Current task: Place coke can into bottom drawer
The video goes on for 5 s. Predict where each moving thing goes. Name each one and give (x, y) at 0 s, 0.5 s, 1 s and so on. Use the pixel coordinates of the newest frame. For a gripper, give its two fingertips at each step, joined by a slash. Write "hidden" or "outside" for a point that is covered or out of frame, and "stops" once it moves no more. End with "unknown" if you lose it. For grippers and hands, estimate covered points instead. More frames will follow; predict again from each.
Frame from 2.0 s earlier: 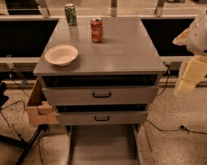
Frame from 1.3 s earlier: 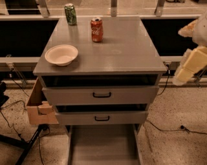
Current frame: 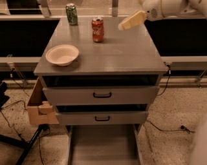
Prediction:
red coke can: (97, 30) (97, 30) (97, 30) (97, 30) (97, 30) (97, 30) (95, 30) (111, 23) (130, 15) (140, 34) (147, 65)
robot gripper with yellow fingers: (120, 28)/(138, 1) (119, 27)/(137, 1) (114, 27)/(134, 2) (99, 25)/(121, 5) (91, 28)/(113, 10) (87, 30)/(106, 16) (86, 29)/(100, 22) (102, 22)/(117, 14) (119, 14)/(138, 3) (127, 34)/(147, 22) (134, 64)/(155, 53)

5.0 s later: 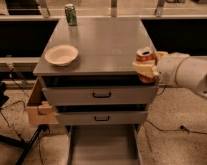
red coke can: (147, 65) (147, 81) (143, 92) (138, 101) (133, 110) (134, 124) (135, 139) (126, 142) (117, 145) (108, 148) (104, 148)
robot gripper with yellow fingers: (134, 64)/(155, 53) (135, 80)/(154, 69) (132, 91)/(150, 81) (127, 101)/(144, 90) (123, 111)/(138, 99) (125, 126)/(139, 114) (127, 141)/(140, 128) (119, 145)/(129, 131) (111, 148)/(119, 134) (103, 152)/(108, 138) (99, 153)/(103, 139)

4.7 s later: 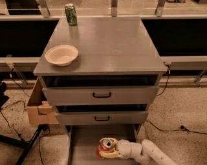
red coke can: (105, 149) (104, 148) (101, 145) (99, 143) (98, 143) (96, 147) (95, 149) (94, 149) (94, 150) (94, 150) (97, 151)
robot gripper with yellow fingers: (100, 153)/(104, 139) (99, 153)/(103, 139) (96, 150)/(100, 136) (94, 147)/(97, 135) (93, 148)/(97, 135) (91, 152)/(95, 140) (90, 154)/(93, 142) (89, 154)/(93, 142) (88, 156)/(92, 142) (88, 160)/(92, 140) (90, 164)/(94, 136)

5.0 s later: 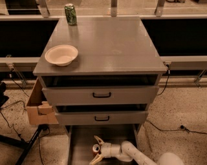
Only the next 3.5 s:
robot gripper with yellow fingers: (90, 164)/(94, 136) (94, 161)/(98, 133) (102, 160)/(106, 131) (109, 160)/(112, 131) (114, 160)/(114, 130) (122, 159)/(119, 128) (132, 162)/(124, 130) (138, 164)/(128, 133)

